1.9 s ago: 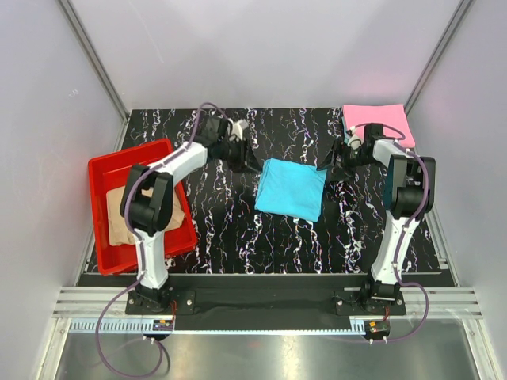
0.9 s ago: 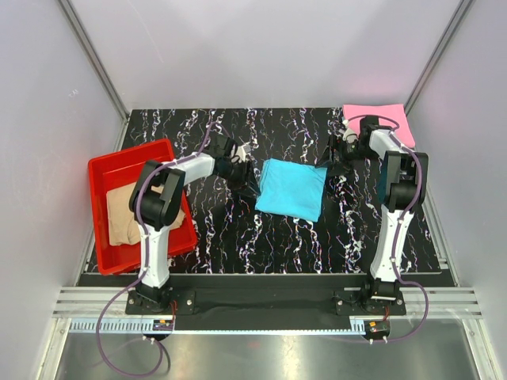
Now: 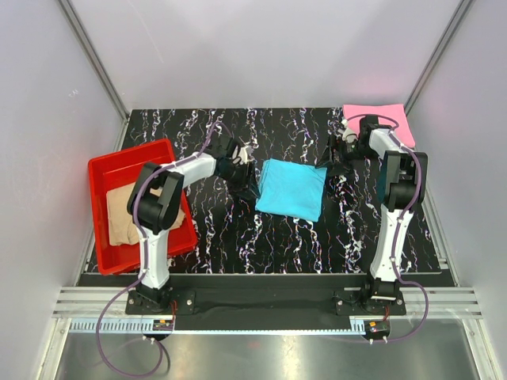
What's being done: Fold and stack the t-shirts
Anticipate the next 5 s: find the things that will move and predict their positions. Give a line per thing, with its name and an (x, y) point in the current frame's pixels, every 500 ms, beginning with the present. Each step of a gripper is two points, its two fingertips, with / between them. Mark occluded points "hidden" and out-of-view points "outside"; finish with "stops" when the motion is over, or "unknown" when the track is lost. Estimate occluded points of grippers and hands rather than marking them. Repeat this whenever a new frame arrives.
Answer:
folded turquoise t-shirt: (291, 189) (291, 189) (291, 189) (291, 189) (303, 174) (318, 159) (340, 145) (357, 135) (363, 130) (368, 126) (368, 125)
robot's left gripper: (250, 198)/(260, 197) (257, 203)/(257, 203) (257, 203)/(257, 203) (257, 203)/(257, 203) (259, 203)/(259, 203) (258, 181)/(265, 179) (256, 193)/(263, 191) (268, 198)/(275, 196) stops
robot's right gripper: (316, 168)/(329, 175) (316, 169)/(329, 175) (310, 170)/(322, 177) (313, 174)/(319, 178) (320, 173)/(320, 173) (337, 138)/(337, 138) (359, 121)/(359, 121) (377, 112)/(377, 112) (379, 106)/(379, 106) (385, 96)/(385, 96) (385, 93)/(385, 93)

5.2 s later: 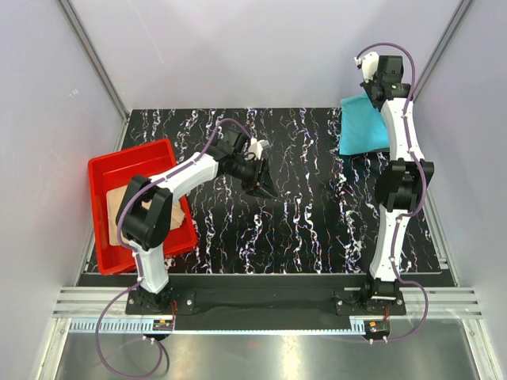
folded turquoise t-shirt: (368, 124) (365, 121) (363, 117) (375, 115) (381, 121) stops
robot's right gripper: (379, 98)/(379, 98) (367, 98)/(367, 98) (371, 94)/(371, 94) (393, 90)/(393, 90) (393, 100)/(393, 100) (389, 99)/(401, 95) (359, 105)/(369, 102) (358, 117)/(369, 114) (349, 121)/(360, 119) (346, 132)/(352, 131) (347, 142)/(351, 141)

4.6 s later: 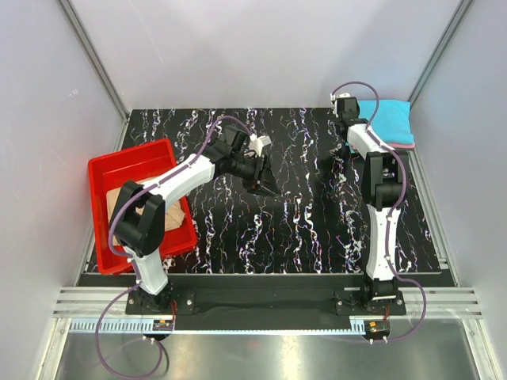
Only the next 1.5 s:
robot's left gripper: (275, 196)/(281, 194) (274, 196)/(281, 194) (245, 143)/(263, 151) (221, 162)/(243, 169)
robot's right gripper: (346, 137)/(352, 135) (344, 139)/(348, 138) (332, 127)/(362, 130) (340, 171)/(364, 179)

